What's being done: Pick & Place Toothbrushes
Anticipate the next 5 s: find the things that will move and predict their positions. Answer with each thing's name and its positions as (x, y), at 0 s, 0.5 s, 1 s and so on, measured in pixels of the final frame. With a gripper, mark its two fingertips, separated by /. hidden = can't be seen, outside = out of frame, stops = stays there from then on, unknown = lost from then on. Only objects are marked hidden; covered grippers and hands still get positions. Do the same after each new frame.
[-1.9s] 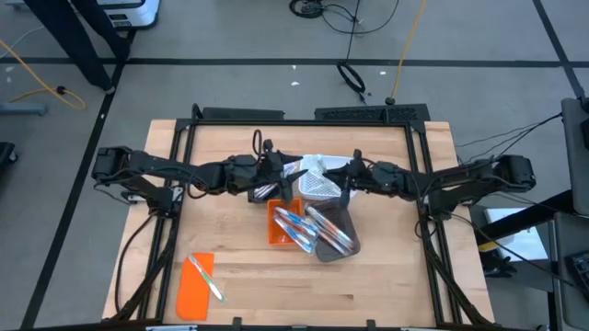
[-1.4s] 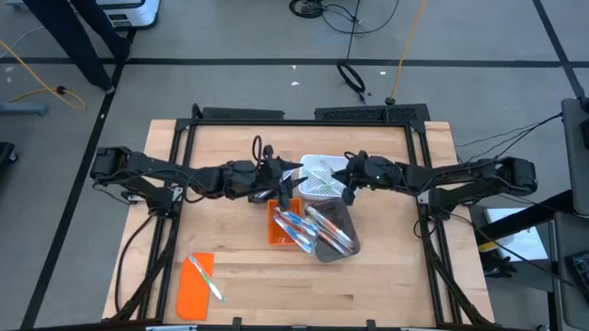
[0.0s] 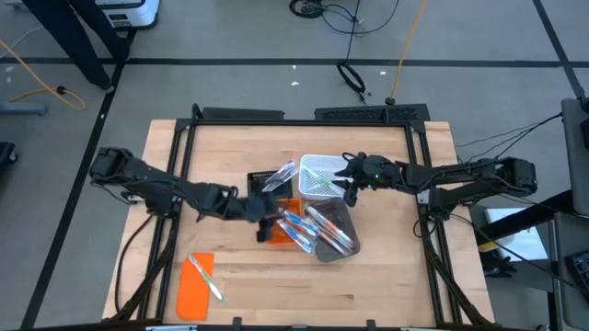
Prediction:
green and white wrapped toothbrush: (207, 279) (207, 279) (207, 279) (207, 279) (207, 279) (207, 279) (207, 279) (207, 279) hidden (217, 269) (245, 238)
robot's left gripper: (284, 203)/(286, 215) (259, 235)/(263, 245) (229, 257)/(238, 262) (203, 269)/(214, 269) (198, 268)/(210, 268) (196, 270)/(208, 270) (195, 271)/(207, 271) (198, 273)/(209, 273) (206, 271)/(206, 271) (212, 263)/(212, 263) (250, 233)/(250, 233)

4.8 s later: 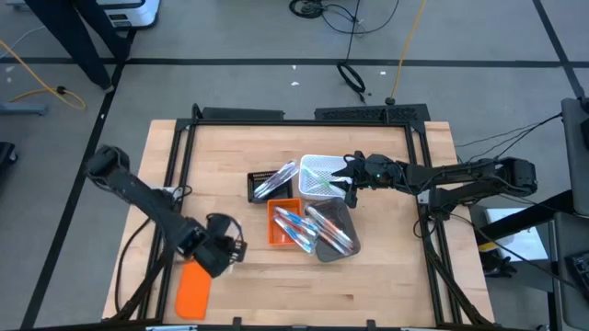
green and white wrapped toothbrush: (230, 252) (267, 216) (292, 190) (309, 179) (317, 177) (318, 177) (318, 177) (323, 175) (329, 173) stops
robot's left gripper: (233, 246)/(233, 246) (273, 215)/(273, 215) (294, 188)/(294, 188) (311, 177)/(311, 177) (317, 176)/(317, 176) (317, 176)/(317, 176) (317, 176)/(317, 177) (309, 165)/(313, 172) (288, 159)/(293, 170) stops
robot's right gripper: (330, 181)/(332, 175) (330, 181)/(332, 175) (325, 180)/(326, 173) (323, 176)/(323, 169) (323, 175)/(322, 167) (313, 176)/(312, 169) (311, 174)/(311, 174) (311, 170)/(311, 170) (322, 164)/(322, 164) (329, 163)/(329, 163) (329, 168)/(329, 165)

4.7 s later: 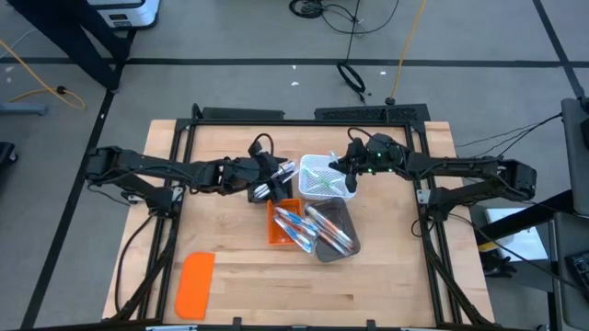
robot's left gripper: (288, 160)/(293, 171) (288, 160)/(293, 171) (275, 160)/(281, 170) (231, 155)/(237, 164) (226, 166)/(231, 175) stops
robot's right gripper: (329, 165)/(329, 164) (328, 170)/(329, 165) (332, 177)/(334, 168) (359, 198)/(357, 189) (366, 204)/(363, 195) (365, 204)/(362, 195) (384, 200)/(381, 190) stops

